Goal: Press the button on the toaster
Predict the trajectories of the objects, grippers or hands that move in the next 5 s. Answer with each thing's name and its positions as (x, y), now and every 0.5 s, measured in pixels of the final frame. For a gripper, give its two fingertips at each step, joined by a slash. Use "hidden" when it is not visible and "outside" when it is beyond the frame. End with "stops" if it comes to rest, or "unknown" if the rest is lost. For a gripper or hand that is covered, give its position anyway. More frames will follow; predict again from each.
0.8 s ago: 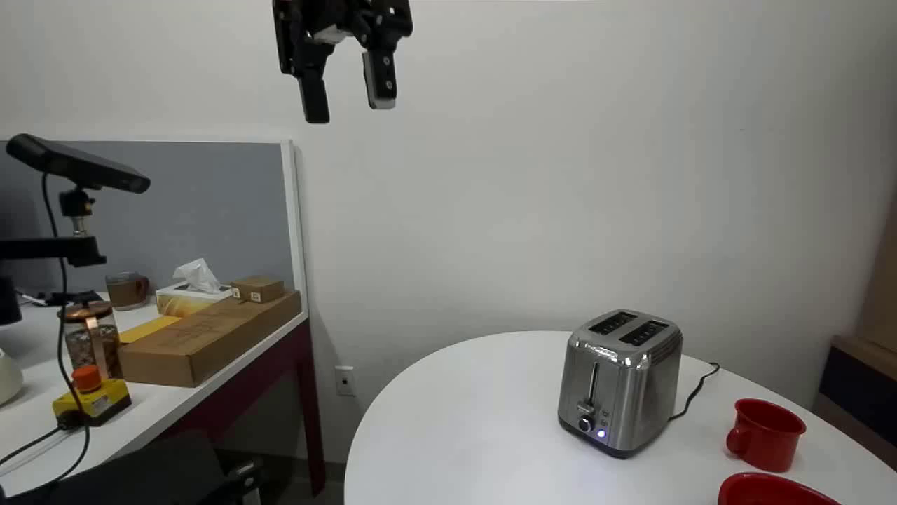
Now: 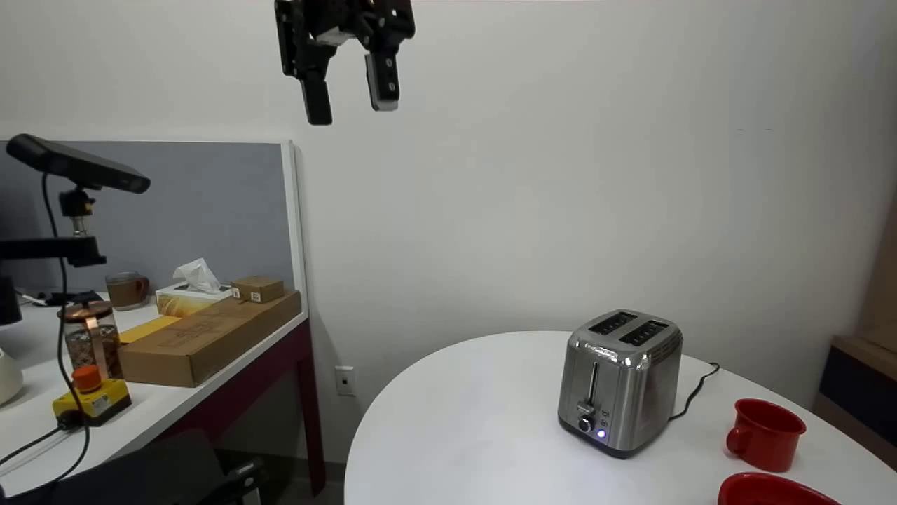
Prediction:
gripper: (386, 109)/(328, 126) (464, 203)/(398, 213) (552, 358)/(474, 347) (617, 447)/(535, 430) (643, 493)/(569, 472) (647, 485)/(582, 463) (656, 478)/(594, 458) (651, 473)/(591, 453) (654, 471)/(595, 451) (658, 465)/(601, 445) (659, 463)/(603, 443)

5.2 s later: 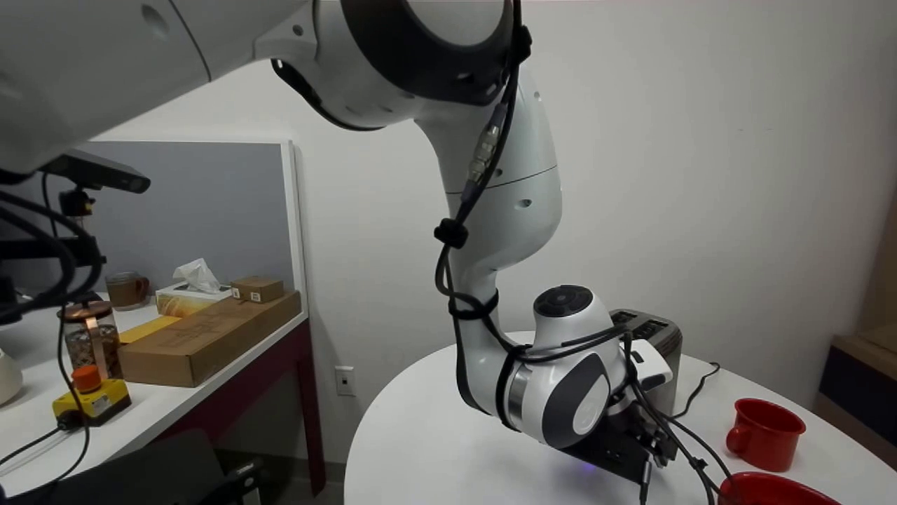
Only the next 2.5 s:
gripper: (658, 462)/(603, 442) (631, 468)/(580, 444) (592, 449)/(543, 418) (540, 421)/(493, 389) (479, 383)/(429, 358) (461, 353)/(407, 333)

